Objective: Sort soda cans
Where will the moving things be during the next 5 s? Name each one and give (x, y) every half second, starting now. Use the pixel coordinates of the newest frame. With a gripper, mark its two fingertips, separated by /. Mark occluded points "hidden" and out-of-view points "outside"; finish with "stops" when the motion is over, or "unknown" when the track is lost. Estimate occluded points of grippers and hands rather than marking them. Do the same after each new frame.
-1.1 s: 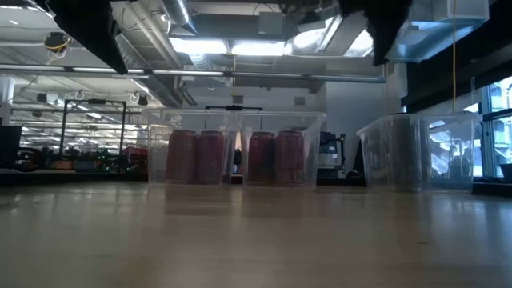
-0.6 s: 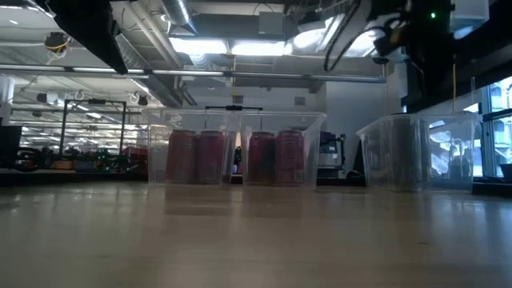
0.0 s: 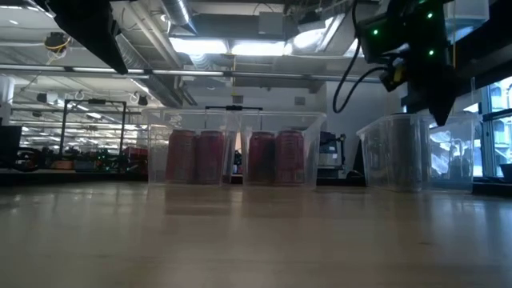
clear bin with silver cans: (418, 152) (418, 152) (406, 151) (388, 151) (371, 151) (365, 151) stops
left gripper: (122, 74)/(127, 72) (122, 74)/(127, 72) (124, 73)/(129, 71) (126, 72)/(131, 70) (127, 72)/(132, 70) (127, 72)/(132, 70) (128, 71)/(133, 68) (140, 53)/(144, 50) (149, 21)/(153, 17) (136, 12)/(139, 7) (128, 29)/(129, 24)
right gripper: (439, 126)/(444, 125) (428, 134)/(432, 133) (414, 134)/(418, 134) (395, 133)/(399, 133) (372, 134)/(376, 134) (361, 134)/(365, 134) (363, 116)/(368, 117) (355, 66)/(360, 67) (344, 25)/(347, 29) (373, 28)/(375, 32) (391, 53)/(392, 57)

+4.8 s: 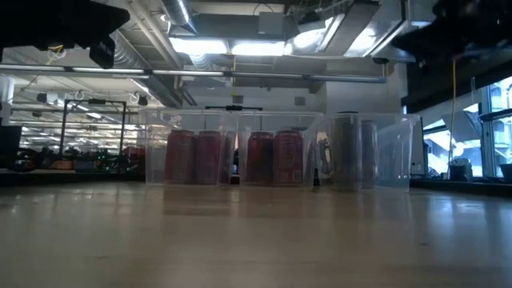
left gripper: (128, 19)/(130, 14) (127, 43)/(128, 38) (129, 50)/(129, 45) (124, 60)/(124, 55) (129, 65)/(129, 61) stops
right gripper: (391, 41)/(393, 45) (390, 71)/(391, 76) (390, 86)/(392, 91) stops

